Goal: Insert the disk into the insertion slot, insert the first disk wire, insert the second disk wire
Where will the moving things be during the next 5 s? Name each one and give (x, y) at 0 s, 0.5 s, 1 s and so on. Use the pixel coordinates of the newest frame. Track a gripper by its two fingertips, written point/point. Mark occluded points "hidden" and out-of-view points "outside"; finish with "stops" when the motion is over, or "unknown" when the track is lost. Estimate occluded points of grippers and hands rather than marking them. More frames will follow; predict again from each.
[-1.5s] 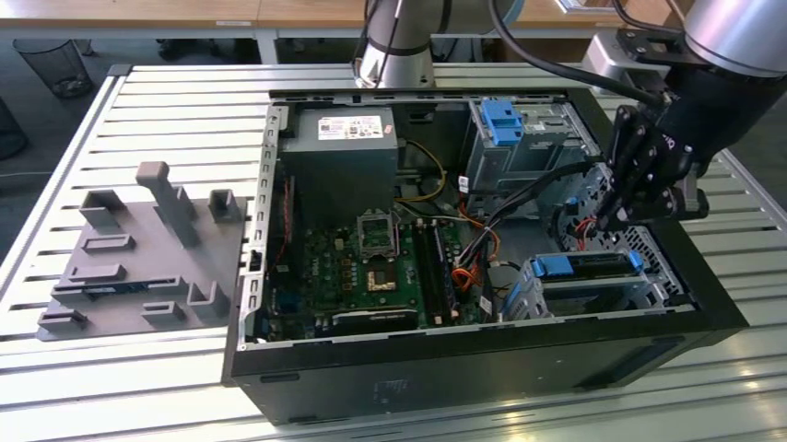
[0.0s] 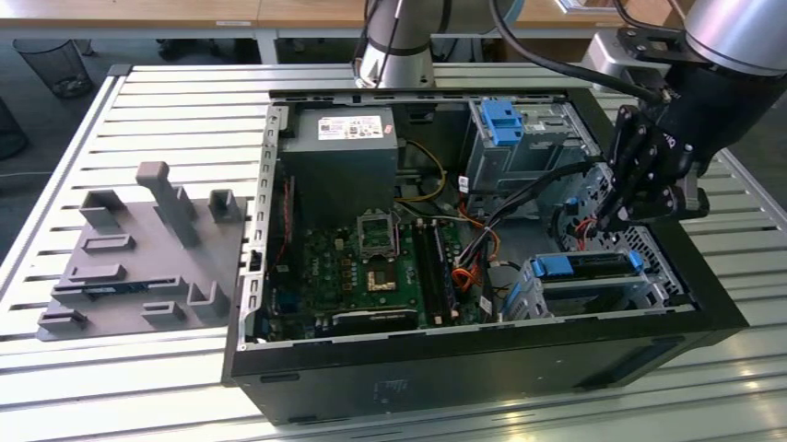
gripper: (608, 216)/(612, 228) (606, 214)/(611, 226) (606, 215)/(610, 228) (605, 217)/(612, 234) (607, 222)/(611, 233) (608, 225)/(611, 230) (609, 225)/(612, 230) (609, 227)/(612, 232) (608, 225)/(611, 230) (610, 230)/(613, 235) (610, 233)/(613, 238)

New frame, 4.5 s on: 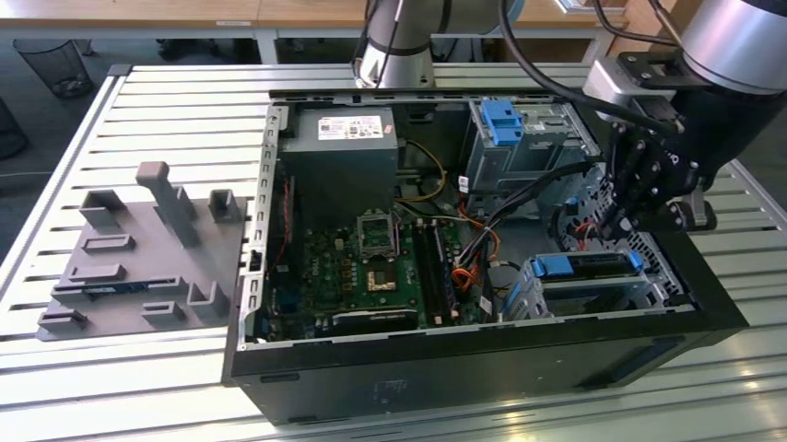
gripper: (610, 230)/(613, 235) (610, 233)/(613, 238) (610, 235)/(613, 240) (611, 237)/(614, 243) (611, 239)/(614, 245) (612, 243)/(615, 249) (611, 245)/(614, 251) stops

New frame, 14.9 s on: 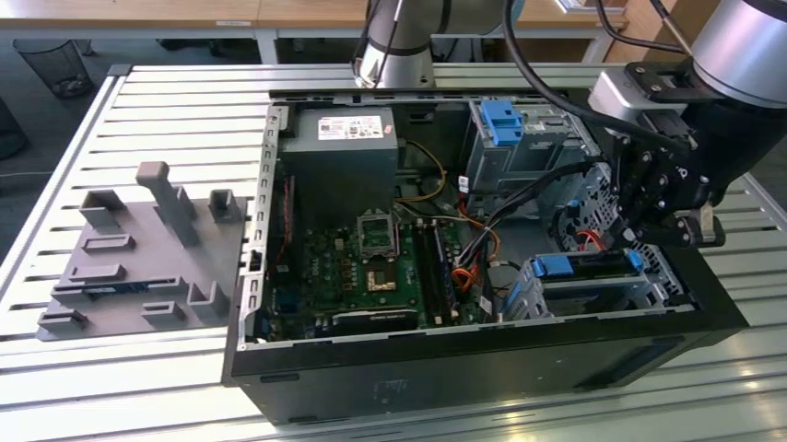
gripper: (615, 244)/(615, 244) (614, 244)/(614, 244) (612, 244)/(612, 244) (605, 244)/(605, 245) (605, 239)/(605, 240) (609, 231)/(610, 232) (603, 231)/(604, 232) (594, 231)/(594, 231) (589, 227)/(589, 227) (584, 218)/(584, 219) (581, 213)/(581, 213)

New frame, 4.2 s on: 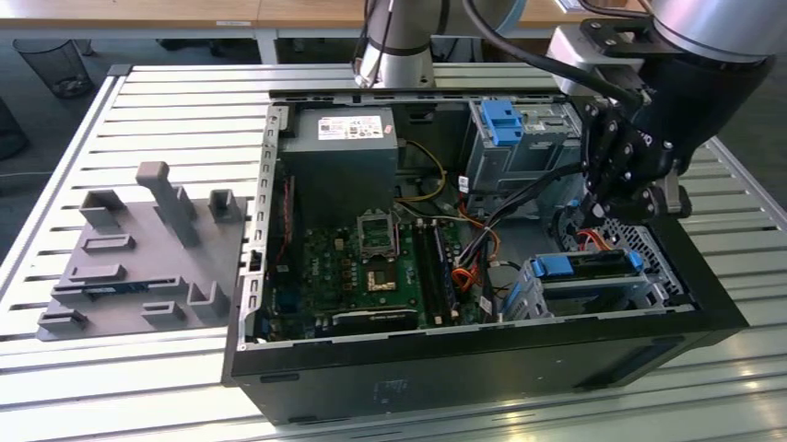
gripper: (586, 223)/(587, 224) (583, 216)/(583, 217) (579, 211)/(579, 212) (575, 208)/(575, 209) (570, 204)/(573, 210) (567, 200)/(572, 211) (565, 202)/(570, 213) (564, 204)/(569, 216) (564, 207)/(569, 219) (565, 211)/(570, 221) (568, 215)/(569, 219)

